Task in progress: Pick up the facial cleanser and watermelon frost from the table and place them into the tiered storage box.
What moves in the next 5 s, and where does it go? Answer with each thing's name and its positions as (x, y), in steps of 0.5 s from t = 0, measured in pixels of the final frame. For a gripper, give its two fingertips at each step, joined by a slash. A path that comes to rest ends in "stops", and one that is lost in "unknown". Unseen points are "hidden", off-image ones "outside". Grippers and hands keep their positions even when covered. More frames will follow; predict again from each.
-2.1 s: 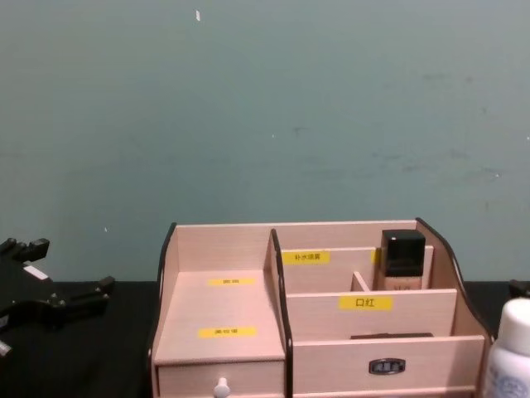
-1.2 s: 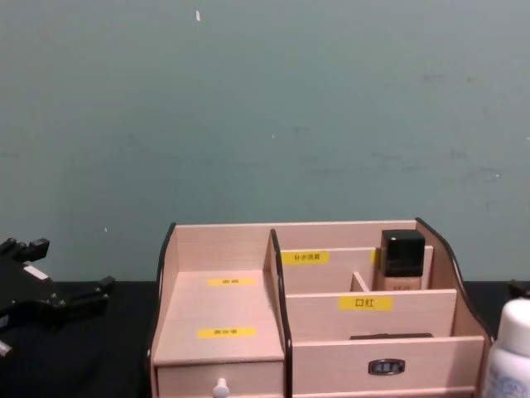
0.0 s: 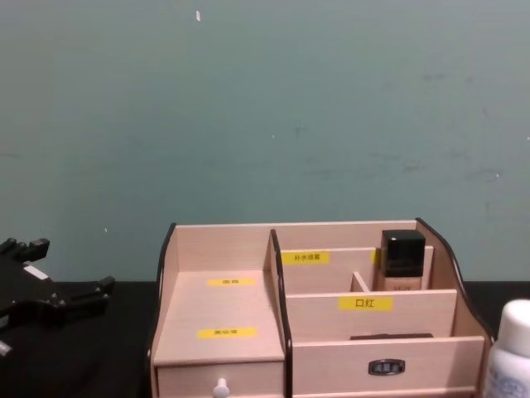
robot's right gripper: outside outside outside outside outside (513, 378)/outside (494, 382)/outside (488, 381)/outside (495, 373)/outside (498, 370)/outside (494, 365)/(526, 339)

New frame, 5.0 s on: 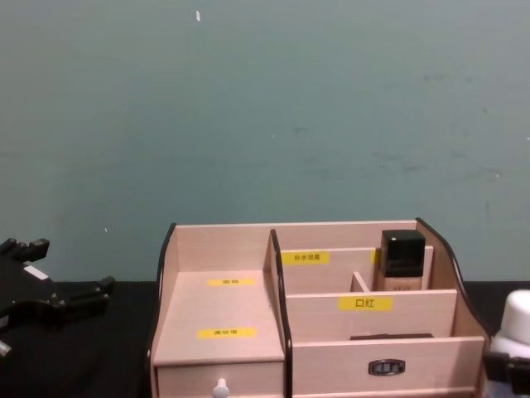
white spray bottle: (512, 387) (498, 329) (445, 229) (408, 224) (371, 219) (334, 214) (334, 245) (331, 261) (326, 264) stops
robot's right gripper: (494, 365)/(526, 339) (481, 306)/(513, 280) (420, 200)/(455, 179) (356, 165)/(391, 148) (324, 169)/(358, 152) (311, 191)/(345, 174) (313, 222)/(345, 205) (315, 240)/(346, 222) (307, 239)/(357, 211) (333, 214)/(388, 184) (414, 331)/(477, 284)

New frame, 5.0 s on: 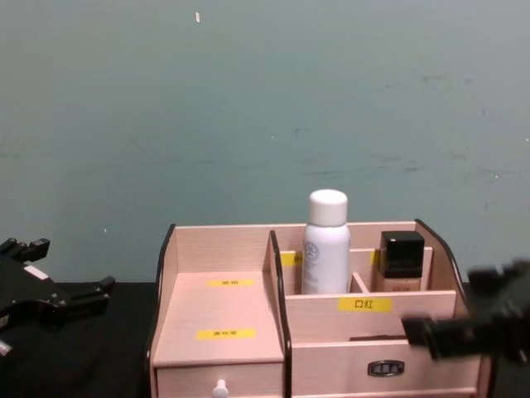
robot's right gripper: (414, 331)/(477, 284) outside outside outside outside outside outside outside outside outside/(410, 374) (287, 334)/(341, 297)

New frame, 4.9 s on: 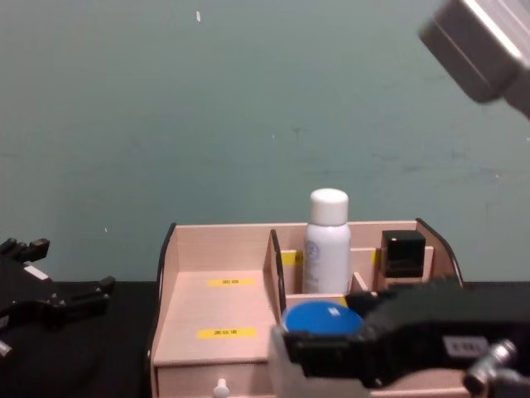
clear jar with blue lid: (320, 359) (290, 333) (260, 307) (245, 293) (240, 289) (235, 291) (234, 301) stops
robot's right gripper: (302, 349)/(355, 311) (253, 305)/(307, 272) (228, 285)/(282, 256) (219, 275)/(272, 249) (216, 269)/(267, 245) (212, 273)/(262, 250) (209, 282)/(259, 260) (203, 286)/(267, 257) (204, 266)/(275, 238) (215, 235)/(287, 210) (239, 195)/(312, 171)

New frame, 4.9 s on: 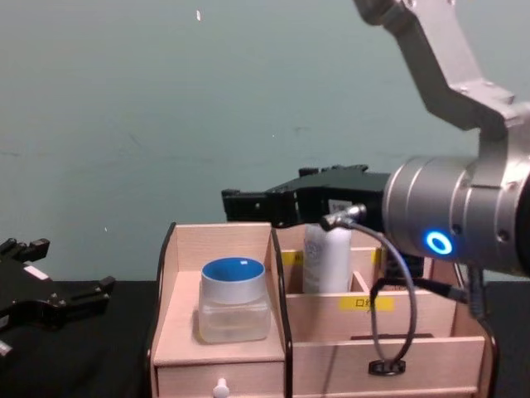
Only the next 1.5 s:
robot's right gripper: (231, 202)/(303, 178) (309, 172)/(382, 148) (424, 158)/(499, 137) (495, 208)/outside

